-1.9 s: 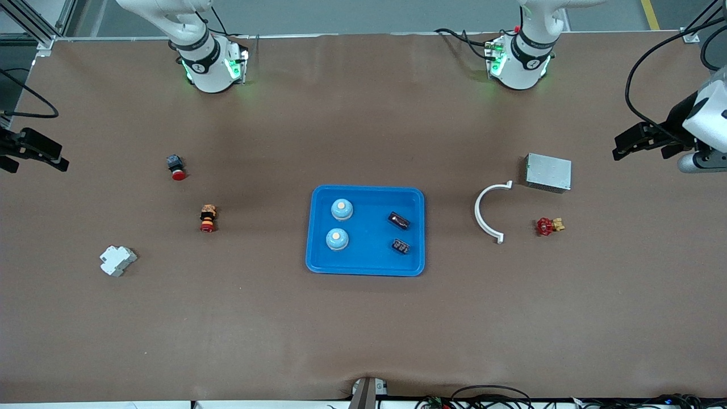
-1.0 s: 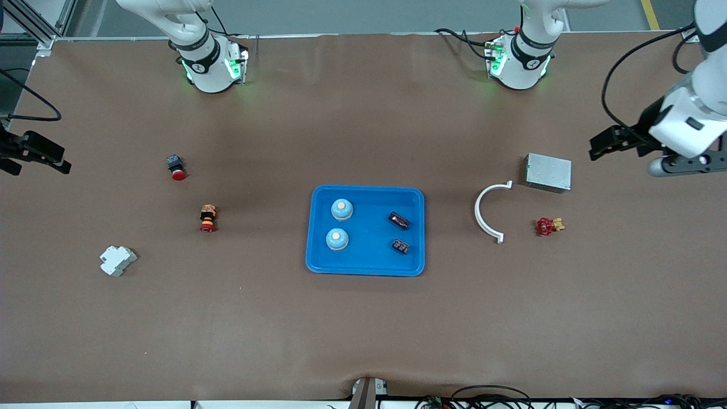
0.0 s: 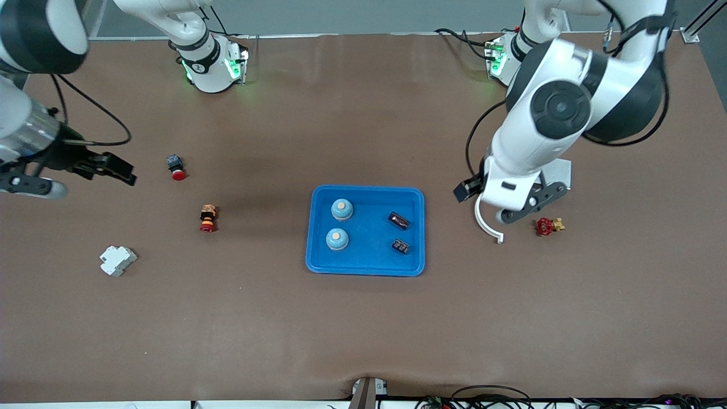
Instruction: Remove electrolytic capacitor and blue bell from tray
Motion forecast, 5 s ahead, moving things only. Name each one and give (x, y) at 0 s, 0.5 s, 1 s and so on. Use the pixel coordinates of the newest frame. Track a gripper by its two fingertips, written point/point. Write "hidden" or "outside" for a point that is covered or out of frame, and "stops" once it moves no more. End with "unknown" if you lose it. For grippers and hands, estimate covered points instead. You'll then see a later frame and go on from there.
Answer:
robot's left gripper: (465, 197)/(499, 178) (432, 232)/(457, 208) (410, 236)/(430, 209) (396, 246)/(411, 219) (391, 245)/(405, 218) (386, 241)/(400, 215) (388, 240)/(401, 214) (390, 240)/(402, 215) (393, 237)/(401, 221) (395, 234)/(399, 224) (395, 238)/(399, 229)
robot's right gripper: (95, 176)/(134, 182) (158, 180)/(192, 188) (201, 172)/(234, 182) (263, 175)/(293, 187) (297, 187)/(324, 201) (315, 200)/(341, 214) (325, 199)/(350, 214) (328, 205)/(352, 219) (330, 203)/(354, 217) (333, 201)/(355, 214) (336, 205)/(352, 214)

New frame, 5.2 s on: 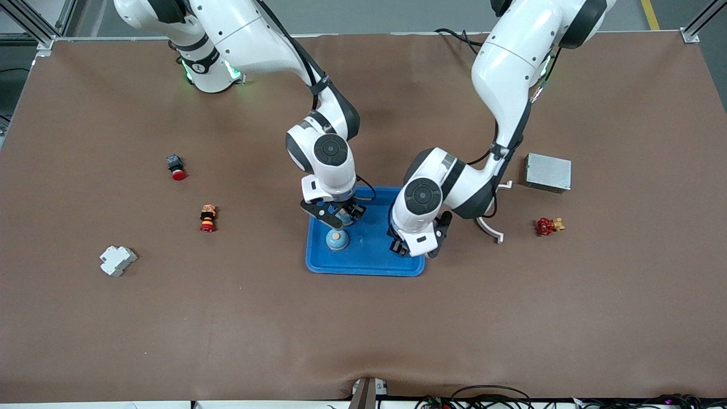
blue bell: (342, 214) (320, 236) (259, 253) (208, 258) (170, 254) (159, 252) (161, 254) stops
dark electrolytic capacitor: hidden (432, 245) (470, 249) (529, 245) (584, 243) (599, 250) (588, 250) (583, 245) stops
robot's left gripper: (397, 240)/(401, 231) (429, 237)/(434, 228) (472, 242)/(480, 234) (529, 237)/(539, 231) (585, 238)/(597, 234) (597, 251)/(608, 248) (586, 251)/(597, 248) (583, 246)/(594, 245) (579, 246)/(590, 245) (576, 247)/(595, 244) (579, 247)/(611, 242)
robot's right gripper: (336, 207)/(353, 217) (314, 224)/(332, 233) (246, 246)/(267, 252) (197, 255)/(218, 258) (153, 252)/(174, 251) (145, 250)/(164, 249) (149, 251)/(168, 250) (153, 254)/(173, 253) (153, 254)/(174, 253) (147, 255)/(177, 254) (154, 258)/(186, 257)

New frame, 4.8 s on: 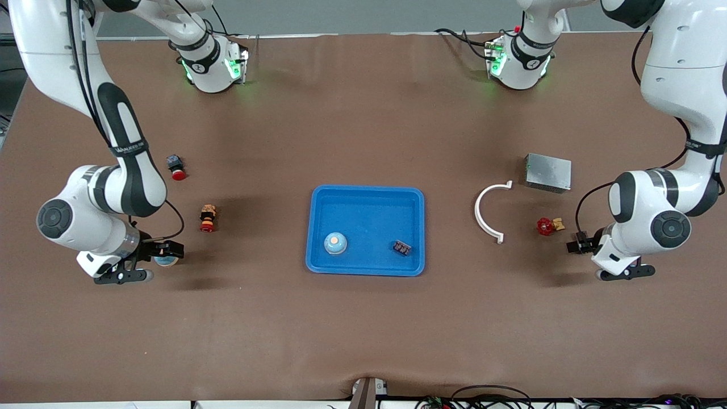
robot's left gripper: (574, 248)/(605, 244) (583, 245)/(616, 238) (551, 243)/(581, 229) (504, 245)/(530, 222) (456, 258)/(475, 231) (420, 273)/(434, 245) (406, 275)/(418, 247) (394, 268)/(407, 242) stops
robot's right gripper: (150, 258)/(181, 255) (186, 254)/(217, 257) (254, 243)/(285, 251) (287, 235)/(317, 246) (302, 231)/(330, 243) (310, 234)/(337, 246) (320, 236)/(346, 249) (322, 236)/(348, 249) stops

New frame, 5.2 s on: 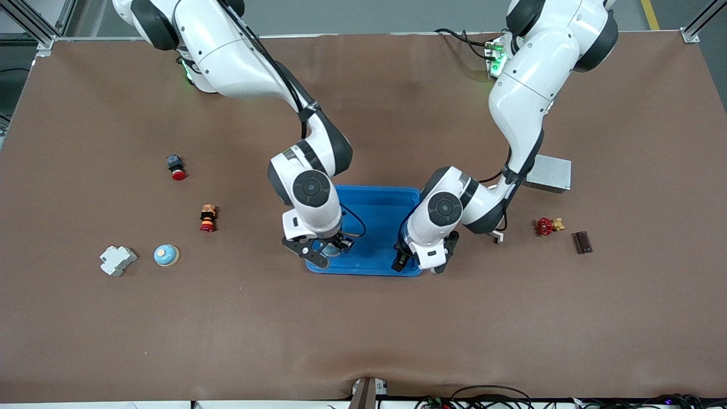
blue bell: (331, 247) (278, 267) (233, 280) (191, 289) (163, 294) (153, 294) stops
small dark electrolytic capacitor: (402, 247) (401, 250) (410, 249) (428, 247) (460, 237) (499, 229) (531, 229) (524, 237) (519, 237) stops
robot's left gripper: (396, 264)/(408, 240) (399, 258)/(403, 249) (399, 261)/(404, 251) (421, 256)/(426, 246) (455, 245)/(463, 236) (510, 229)/(521, 222) (534, 231)/(545, 226) (525, 238)/(536, 234) (522, 237)/(532, 234) (517, 237)/(528, 234) (516, 238)/(526, 235)
robot's right gripper: (323, 238)/(340, 248) (273, 260)/(293, 268) (214, 278)/(235, 282) (172, 288)/(193, 290) (149, 295)/(170, 294) (138, 292)/(158, 292) (139, 290)/(158, 291) (140, 291)/(159, 291) (141, 291)/(160, 292) (142, 293)/(161, 293) (141, 293)/(167, 293)

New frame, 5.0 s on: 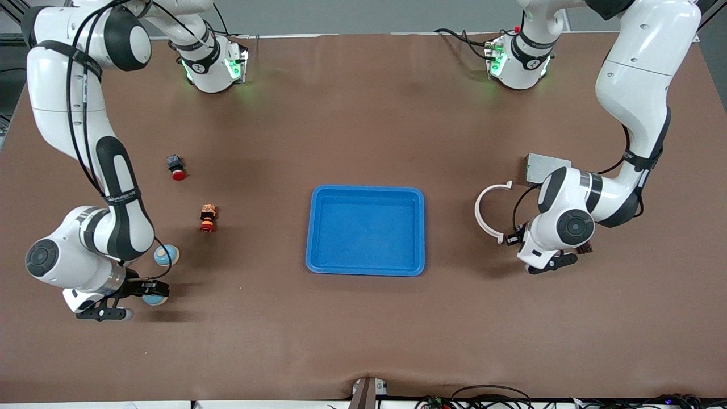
robot's left gripper: (516, 238)/(526, 235) (512, 240)/(532, 234) (513, 245)/(541, 235) (534, 241)/(564, 231) (566, 229)/(599, 222) (600, 213)/(635, 209) (622, 207)/(660, 202) (638, 208)/(676, 202) (651, 202)/(693, 195) (645, 194)/(690, 188) (622, 185)/(670, 184)
robot's right gripper: (141, 293)/(165, 293) (138, 296)/(167, 296) (133, 300)/(165, 297) (94, 275)/(131, 270) (64, 244)/(104, 240) (45, 203)/(88, 200) (37, 178)/(82, 175) (25, 162)/(72, 160) stops

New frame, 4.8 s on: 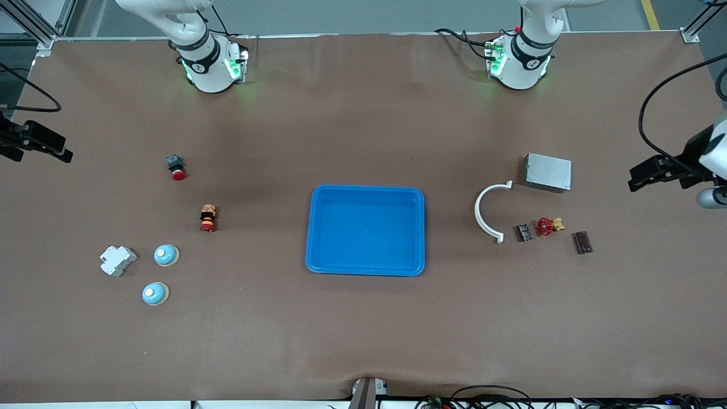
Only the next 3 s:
robot's left gripper: (631, 188)/(679, 185) (628, 181)/(675, 179) (628, 173)/(675, 172) (626, 160)/(675, 160) stops

